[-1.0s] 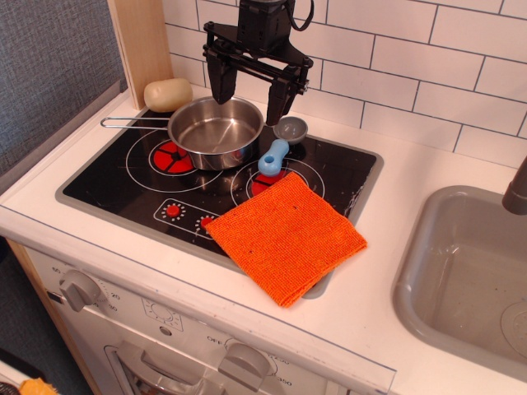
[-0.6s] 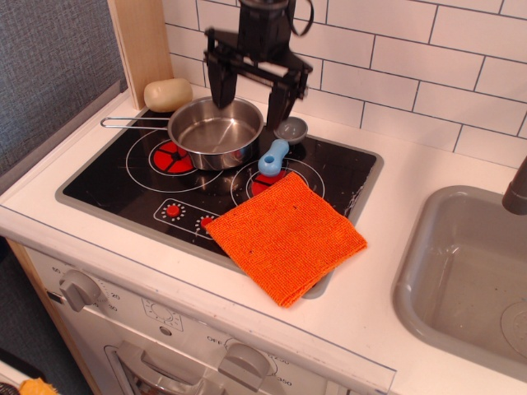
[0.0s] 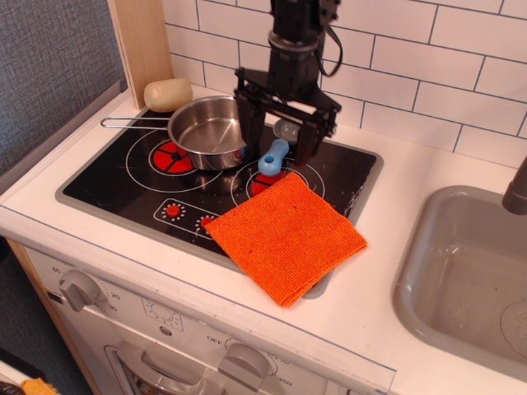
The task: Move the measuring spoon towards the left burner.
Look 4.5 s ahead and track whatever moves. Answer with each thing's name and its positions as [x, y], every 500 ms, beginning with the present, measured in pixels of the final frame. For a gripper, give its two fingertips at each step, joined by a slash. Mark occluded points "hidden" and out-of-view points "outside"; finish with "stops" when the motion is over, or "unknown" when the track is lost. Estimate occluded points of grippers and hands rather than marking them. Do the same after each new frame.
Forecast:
measuring spoon with blue handle: [282, 145] [283, 145] [290, 146] [294, 134] [282, 102] [166, 112] [137, 155] [127, 175] stops
black robot gripper: [250, 143]/[301, 164] [260, 159]/[305, 178] [269, 162]/[302, 175] [276, 150]/[301, 160] [264, 116]/[289, 126] [143, 129]/[170, 141] [113, 173]/[141, 186] [102, 193]/[132, 207] [102, 179]/[150, 198] [106, 142]/[161, 161]

